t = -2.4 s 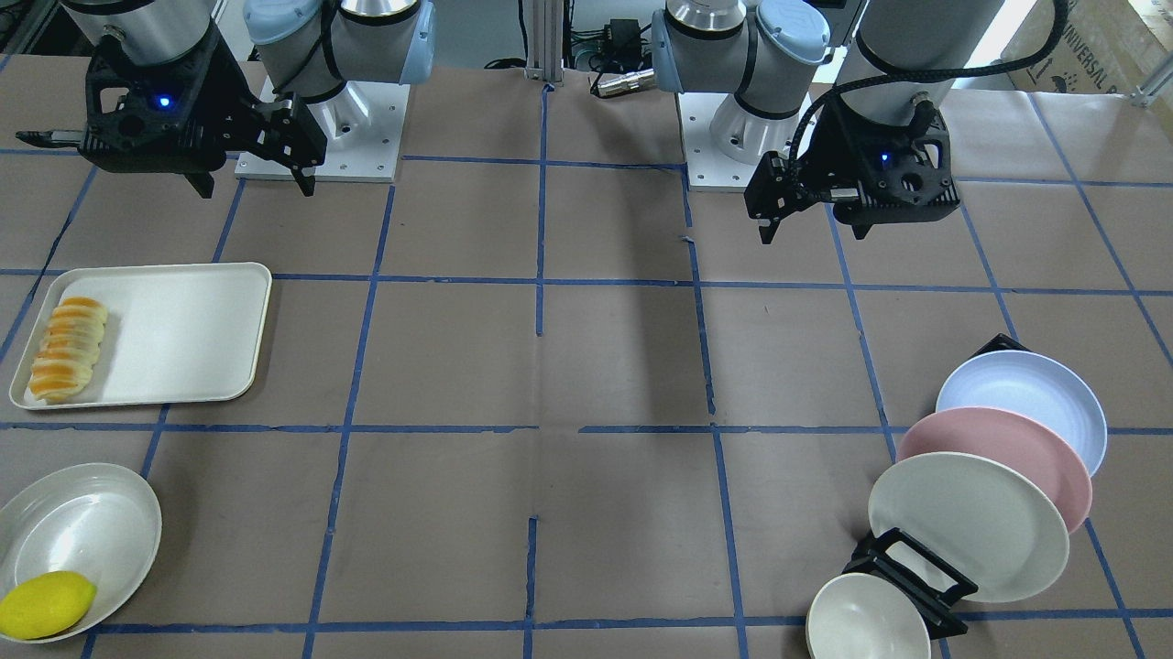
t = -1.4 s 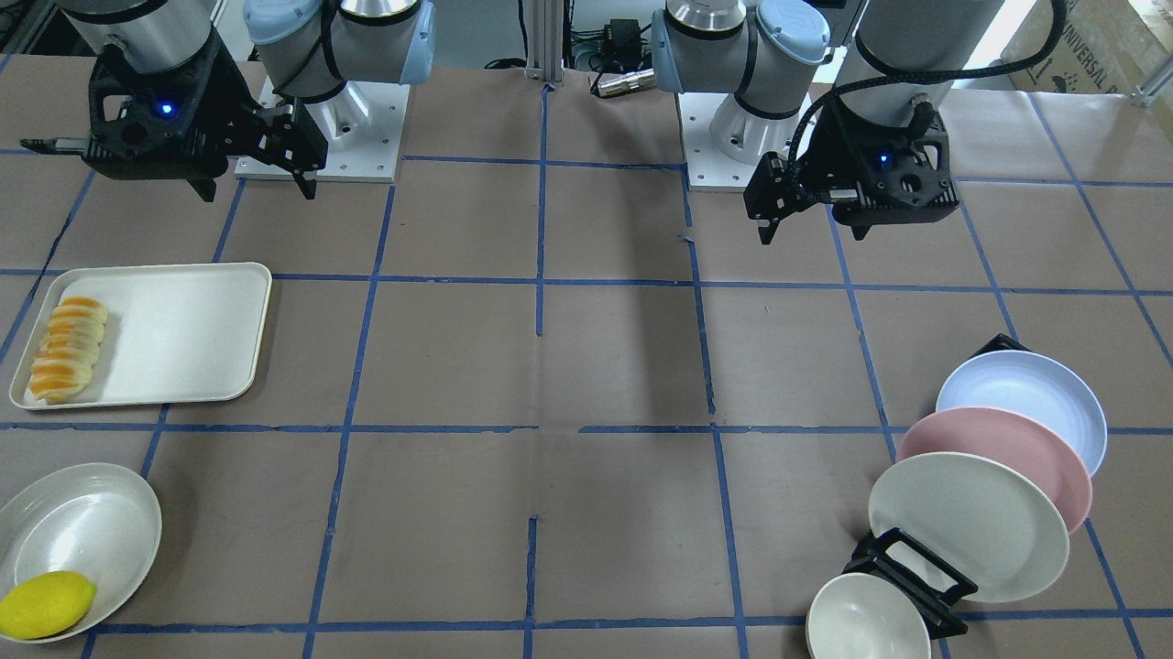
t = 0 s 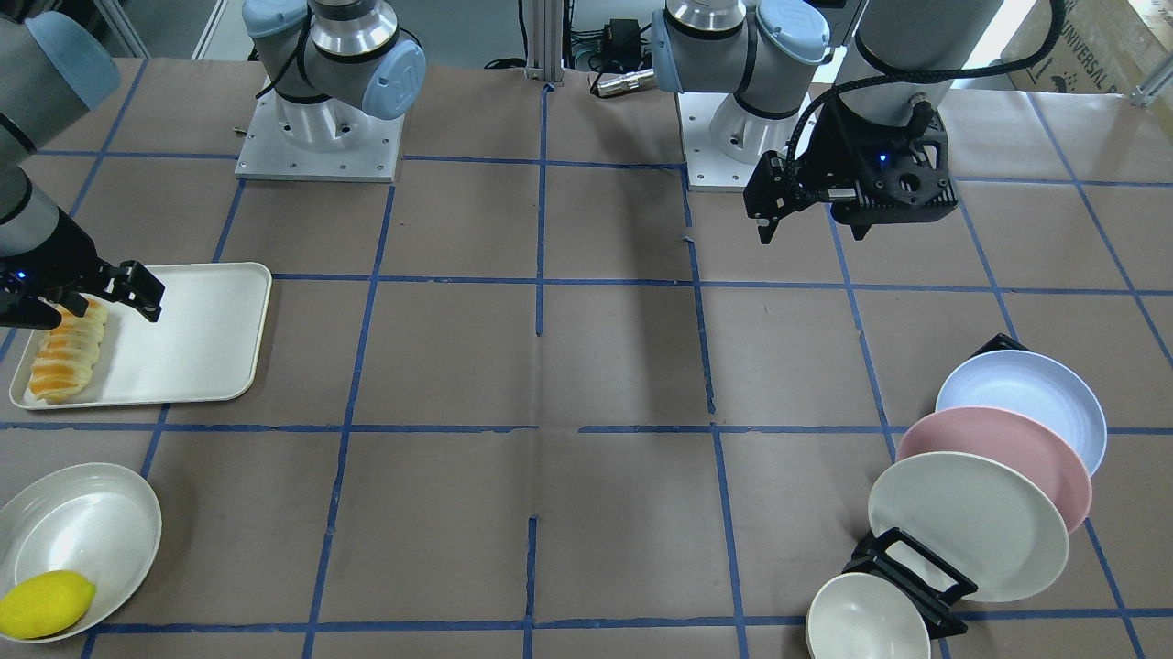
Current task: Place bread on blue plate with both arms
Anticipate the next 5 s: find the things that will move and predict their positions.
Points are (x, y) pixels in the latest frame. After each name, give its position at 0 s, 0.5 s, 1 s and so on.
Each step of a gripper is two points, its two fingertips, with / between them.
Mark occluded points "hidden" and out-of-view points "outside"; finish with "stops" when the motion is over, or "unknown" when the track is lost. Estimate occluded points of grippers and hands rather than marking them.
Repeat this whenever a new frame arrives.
striped bread roll: (68, 348) (68, 348) (68, 348) (68, 348) (67, 351) (57, 339) (34, 304) (11, 269) (53, 249) (155, 243) (208, 231)
blue plate: (1021, 416) (1021, 416) (1021, 416) (1021, 416) (1021, 416) (1021, 416) (1021, 416) (1021, 416) (1021, 416) (1021, 416) (1008, 380)
robot's left gripper: (850, 236)/(766, 240) (862, 238)/(777, 239) (959, 244)/(875, 241) (1063, 252)/(982, 240) (1113, 310)/(1042, 290) (1145, 377)/(1076, 353) (1159, 429)/(1094, 403) (1148, 471)/(1087, 445) (1127, 473)/(1075, 450) (1098, 460)/(1063, 444) (1082, 447)/(1078, 445)
robot's right gripper: (154, 314)/(85, 309) (131, 336)/(61, 341) (112, 332)/(45, 341) (105, 326)/(42, 333) (108, 320)/(49, 326) (100, 323)/(73, 325) (79, 322)/(71, 323) (13, 279)/(4, 280) (38, 229)/(28, 230) (172, 212)/(161, 213) (288, 184)/(278, 184)

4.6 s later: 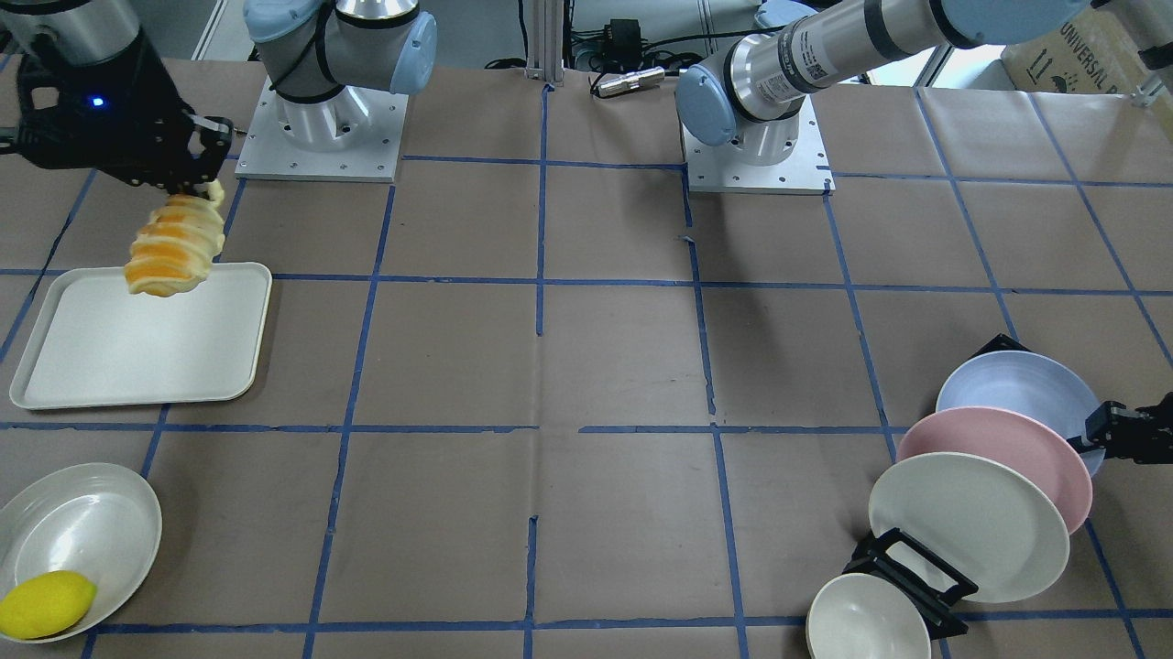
striped bread roll: (176, 242) (217, 228) (258, 214) (293, 201) stops
blue plate: (1021, 416) (1004, 371) (988, 326) (965, 286) (898, 272) (832, 259) (761, 266) (686, 290) (620, 317) (584, 348) (549, 379)
robot's left gripper: (1092, 458)/(1064, 445) (1084, 444)/(1080, 442) (1081, 389)/(1078, 387) (1030, 311)/(1026, 309) (966, 276)/(963, 274) (898, 284)/(895, 282) (810, 298)/(807, 295) (727, 337)/(724, 334) (673, 358)/(670, 355) (633, 383)/(630, 380) (608, 419)/(604, 416)
robot's right gripper: (202, 207)/(192, 208) (300, 178)/(291, 179) (315, 166)/(305, 167) stops

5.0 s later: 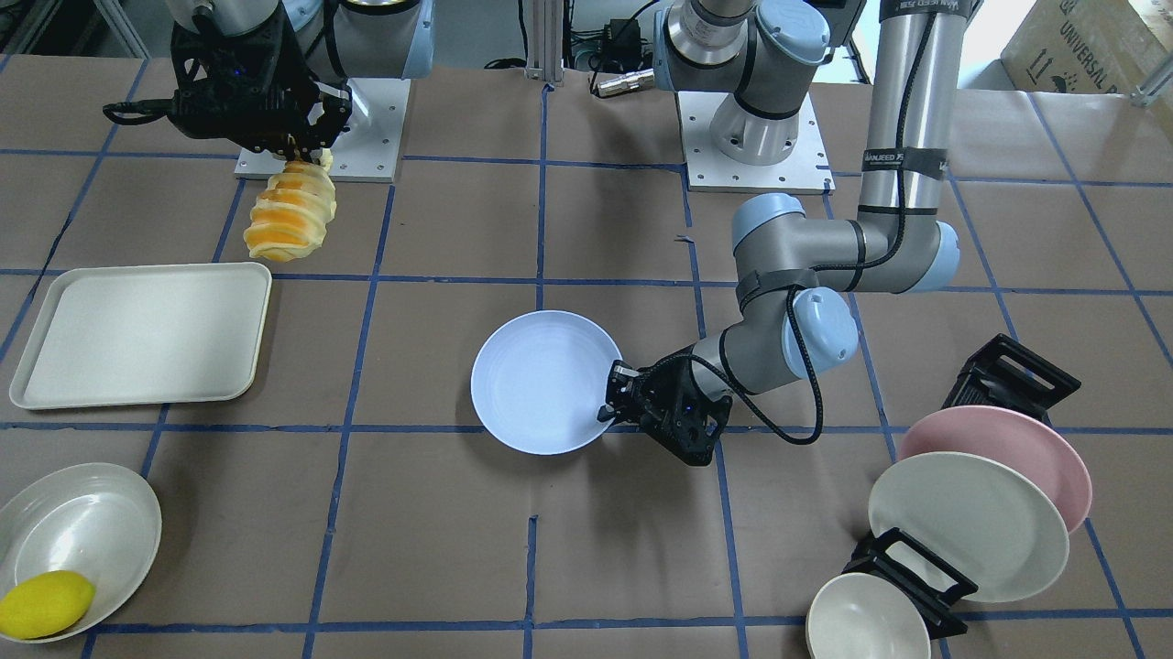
striped bread roll: (290, 209) (297, 224) (304, 240) (399, 317) (478, 346) (505, 368) (532, 389) (528, 387) stops
robot's left gripper: (605, 419)/(602, 417) (598, 423)/(582, 412) (619, 433)/(573, 401) (647, 426)/(593, 394) (654, 419)/(600, 388) (654, 419)/(600, 389) stops
robot's right gripper: (313, 172)/(304, 173) (313, 173)/(304, 174) (328, 202)/(319, 203) (418, 278)/(410, 279) (491, 302)/(484, 303) (522, 332)/(516, 333) (535, 350)/(528, 352) (541, 351)/(521, 354) (563, 344)/(500, 356) (547, 344)/(475, 356) (450, 336)/(362, 338)

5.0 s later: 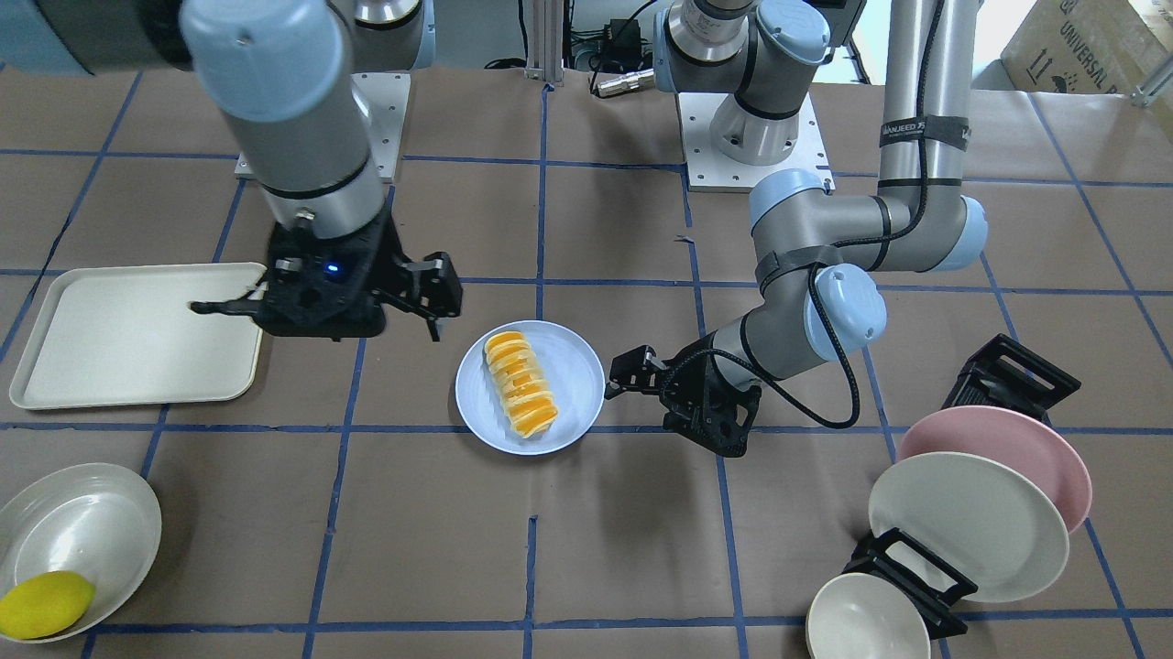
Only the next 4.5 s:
robot's left gripper: (660, 423)/(607, 395) (660, 423)/(607, 395) (661, 424)/(608, 396) (661, 424)/(608, 396) (662, 424)/(608, 396) (661, 423)/(607, 395) (692, 423)/(631, 401) (752, 386)/(680, 368) (817, 332)/(734, 321) (832, 279)/(743, 274)
robot's right gripper: (437, 333)/(348, 334) (304, 318)/(207, 305) (302, 264)/(206, 252) (331, 184)/(237, 179) (329, 175)/(236, 170) stops

